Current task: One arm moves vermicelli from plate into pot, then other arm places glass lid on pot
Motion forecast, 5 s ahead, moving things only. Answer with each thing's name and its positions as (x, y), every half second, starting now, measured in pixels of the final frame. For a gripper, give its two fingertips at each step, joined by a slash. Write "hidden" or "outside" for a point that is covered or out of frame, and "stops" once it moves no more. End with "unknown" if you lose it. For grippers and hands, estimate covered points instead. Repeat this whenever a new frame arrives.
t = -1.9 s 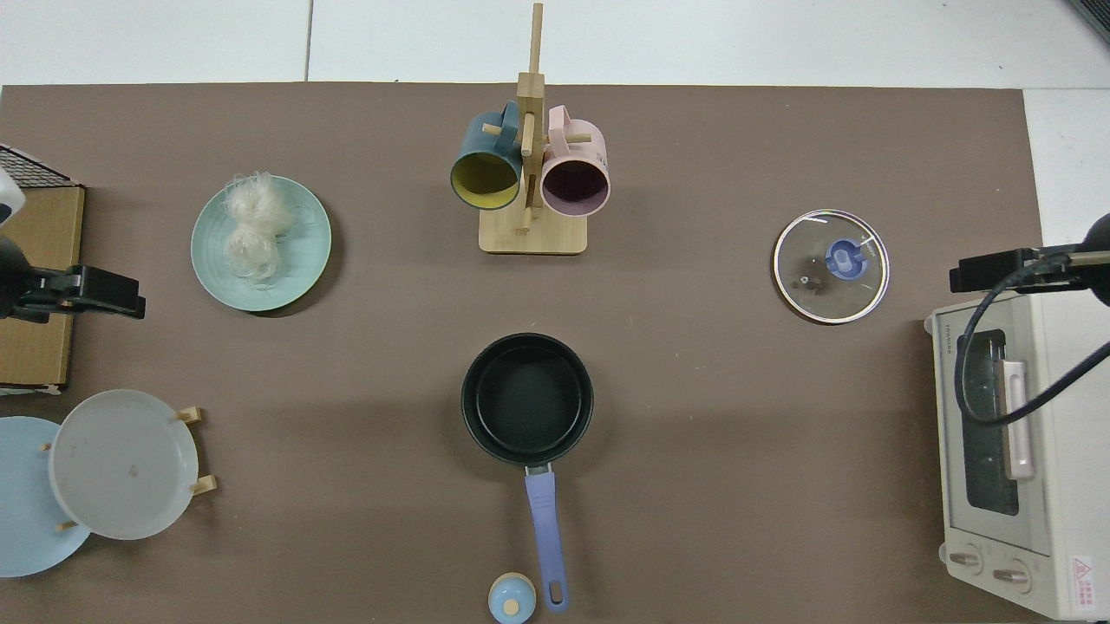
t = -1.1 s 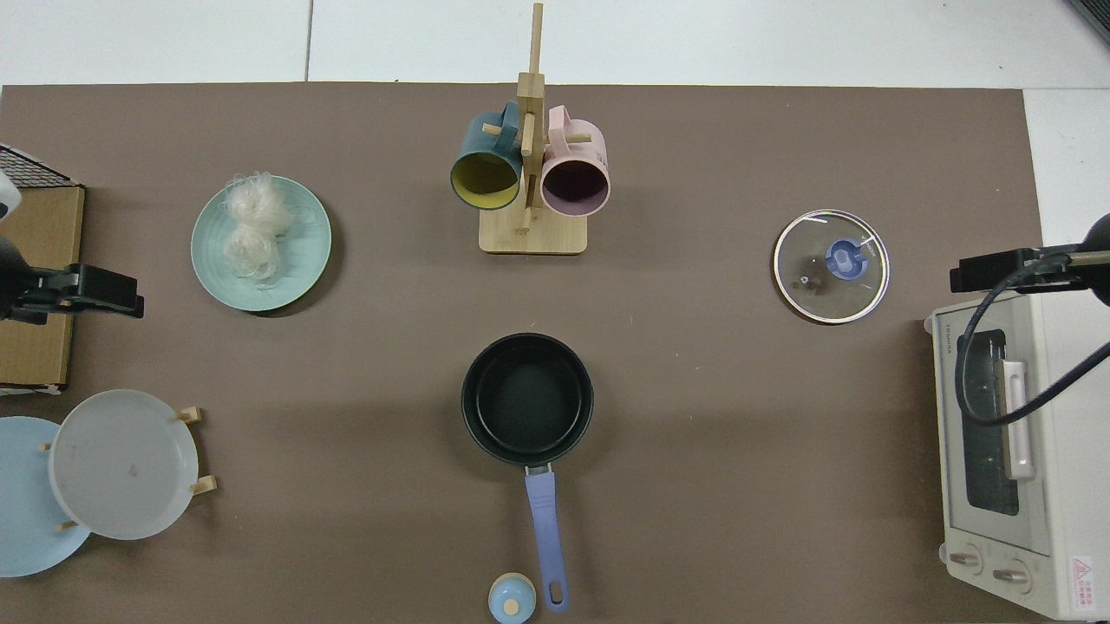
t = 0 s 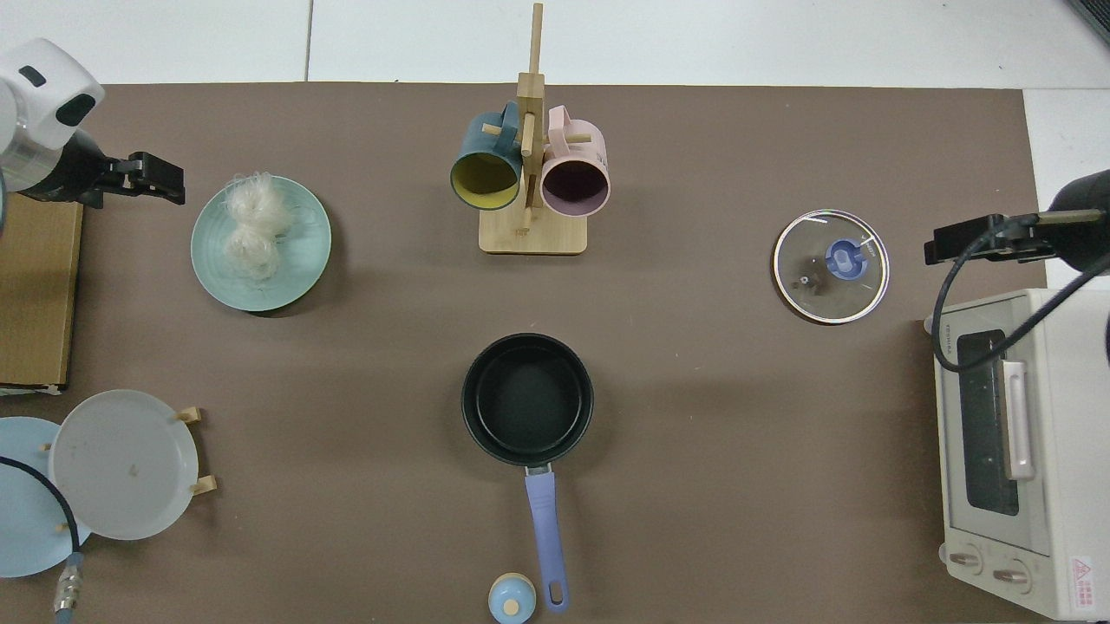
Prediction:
white vermicelli bundle: (257, 227) (257, 227) (257, 227) (257, 227) (255, 227) (197, 240) (150, 267) (203, 301) (365, 318) (481, 363) (516, 386)
glass lid with blue knob: (831, 267) (831, 267) (831, 267) (831, 267) (831, 267) (831, 267) (831, 267) (831, 267) (833, 263) (846, 237) (868, 222)
robot's left gripper: (180, 196)/(103, 201) (263, 224)/(200, 225) (275, 231)/(213, 231) (274, 233)/(241, 233) (268, 231)/(243, 230) (222, 232)/(193, 230) (140, 278)/(105, 275) (212, 309)/(175, 307) (383, 307)/(348, 308) (504, 353)/(472, 354) (527, 382)/(497, 382)
robot's right gripper: (1020, 253)/(934, 254) (948, 205)/(873, 206) (875, 218)/(812, 224) (871, 244)/(813, 255) (877, 254)/(819, 270) (876, 267)/(818, 282) (877, 266)/(819, 281) (874, 262)/(820, 276) (859, 265)/(826, 273) (872, 242)/(840, 250) (893, 228)/(858, 235)

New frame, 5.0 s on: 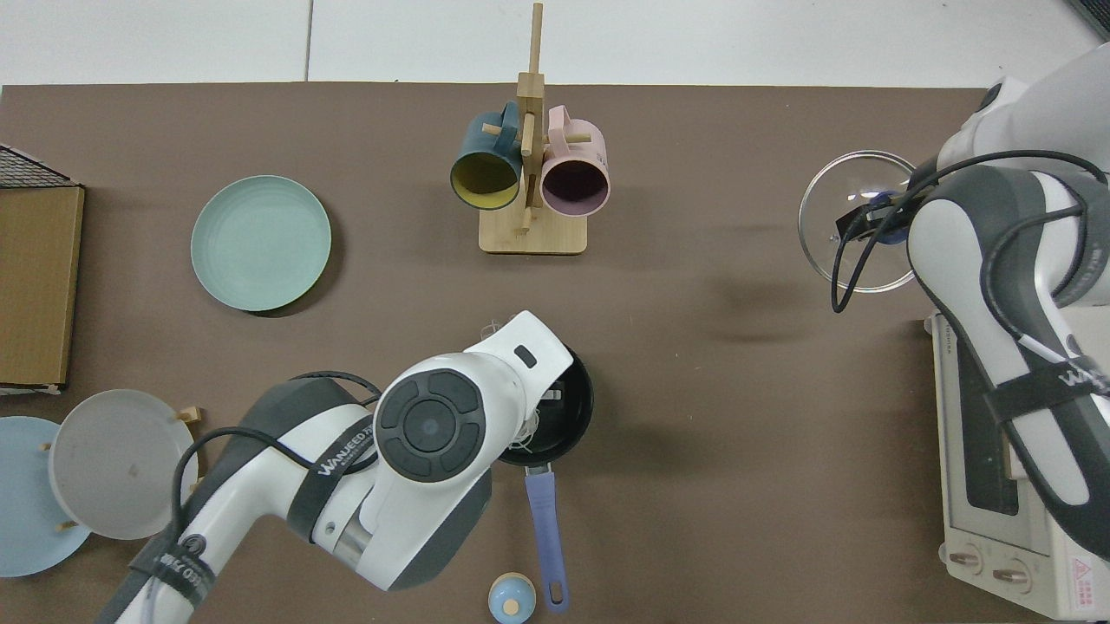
glass lid with blue knob: (869, 222) (849, 265) (812, 275) (782, 288) (721, 311) (597, 348) (548, 376) (527, 391) (521, 396) stops
robot's left gripper: (528, 384)/(498, 383) (539, 403)/(512, 402) (553, 390)/(496, 388) (524, 364)/(454, 364) (362, 289)/(283, 291) (206, 306)/(119, 303) (191, 327)/(104, 326) stops
robot's right gripper: (893, 228)/(858, 236) (875, 271)/(841, 280) (848, 277)/(813, 285) (806, 293)/(770, 301) (747, 319)/(708, 322) (619, 361)/(579, 356) (552, 392)/(515, 383) (540, 401)/(505, 391) (534, 407)/(500, 397) (536, 411)/(505, 402) (539, 413)/(508, 403)

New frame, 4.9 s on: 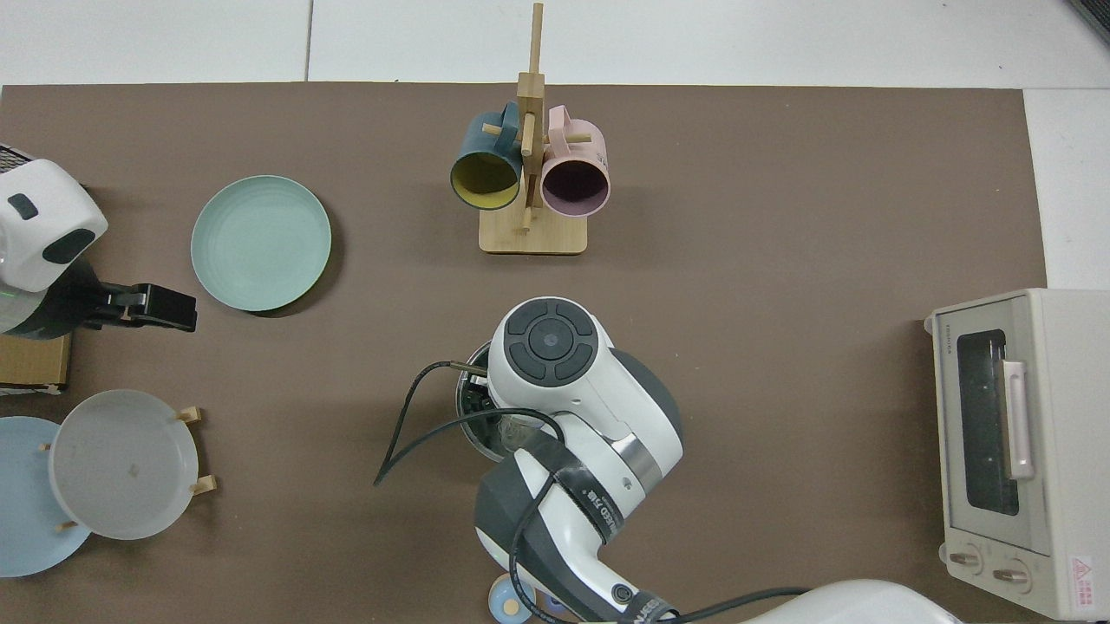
robot's right gripper: (539, 413)/(508, 403) (539, 413)/(509, 403) (543, 415)/(512, 406) (544, 414)/(513, 404) (543, 415)/(513, 404) (549, 415)/(506, 399) (558, 417)/(494, 393) (555, 407)/(488, 383) (603, 375)/(528, 355) (771, 292)/(692, 281) (951, 272)/(865, 265)

